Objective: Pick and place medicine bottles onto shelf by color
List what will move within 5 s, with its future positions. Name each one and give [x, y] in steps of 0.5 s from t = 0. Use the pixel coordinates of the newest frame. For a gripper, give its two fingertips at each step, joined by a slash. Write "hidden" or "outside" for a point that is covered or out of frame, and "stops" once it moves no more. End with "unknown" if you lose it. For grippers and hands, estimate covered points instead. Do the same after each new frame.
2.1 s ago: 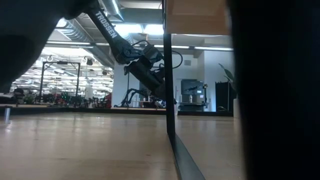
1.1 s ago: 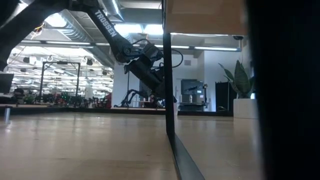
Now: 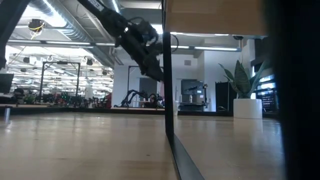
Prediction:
pink medicine bottle: [165, 89] [162, 51] [162, 32] hidden hidden hidden hidden hidden hidden hidden hidden
robot's left gripper: [165, 82]/[167, 81] [162, 42]/[162, 39] [170, 9]/[171, 4] outside outside outside outside outside outside outside outside
robot's right gripper: [193, 6]/[196, 14] [196, 6]/[198, 14] outside outside outside outside outside outside outside stops

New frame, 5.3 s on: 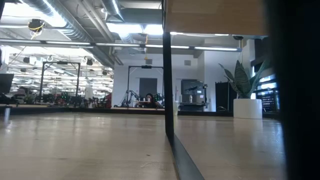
robot's left gripper: outside outside outside outside outside outside outside outside [156, 5]/outside [149, 29]/[155, 21] [146, 33]/[153, 26]
robot's right gripper: outside outside outside outside outside outside outside outside outside outside [182, 30]/[182, 34]

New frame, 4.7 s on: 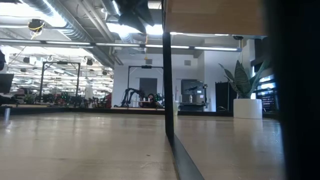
wooden shelf with black frame: [246, 71] [246, 71] [246, 71] [246, 71] [246, 71] [245, 72] [242, 73] [242, 73] [239, 73] [233, 75] [227, 76]
robot's left gripper: [147, 32]/[154, 25] [146, 33]/[153, 26] [131, 43]/[136, 40] [123, 49]/[127, 46] stops
robot's right gripper: outside/[193, 5] [179, 45]/[180, 48] [168, 57]/[172, 61] [175, 77]/[182, 78] [180, 88]/[187, 87] [178, 94]/[187, 93] [174, 97]/[183, 96] [172, 94]/[181, 94] [173, 92]/[182, 91] [174, 92]/[182, 92] [173, 97]/[181, 96]

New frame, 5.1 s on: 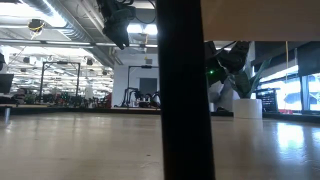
robot's right gripper: [173, 96]/[182, 96] [172, 96]/[180, 97] [175, 101]/[183, 100] [175, 101]/[182, 101] [175, 102]/[183, 101] [176, 101]/[183, 101] [175, 101]/[182, 101] [172, 101]/[179, 101] [172, 102]/[179, 101] [174, 102]/[180, 101] [176, 105]/[180, 104]

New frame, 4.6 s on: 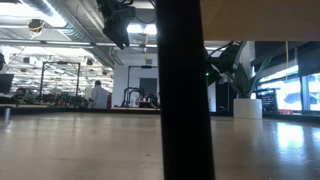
yellow medicine bottle: hidden hidden hidden hidden [147, 99] [145, 99] [142, 99] [141, 98] [142, 101] [139, 104] [138, 107]
robot's left gripper: [123, 49]/[128, 46] [123, 49]/[128, 46] [123, 49]/[128, 46] [123, 49]/[128, 46] [123, 49]/[127, 46] [123, 49]/[127, 46] [123, 48]/[124, 41] [118, 45]/[116, 33] stops
robot's right gripper: [174, 102]/[180, 102] [176, 105]/[180, 104] [176, 104]/[180, 104] [173, 104]/[176, 104] [156, 97]/[158, 98] [146, 96]/[147, 98] [143, 92]/[145, 94] [144, 93]/[145, 94] [143, 93]/[144, 93] [139, 92]/[140, 92] [140, 101]/[140, 101]

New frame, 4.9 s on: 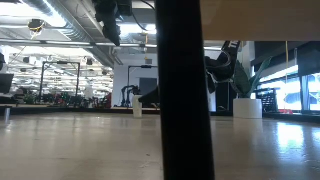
robot's right gripper: [140, 101]/[141, 101] [140, 101]/[140, 101] [139, 101]/[141, 101] [140, 96]/[142, 97] [143, 96]/[144, 97] [140, 80]/[141, 82] [136, 88]/[137, 90] [137, 94]/[138, 95] [136, 98]/[137, 99] stops

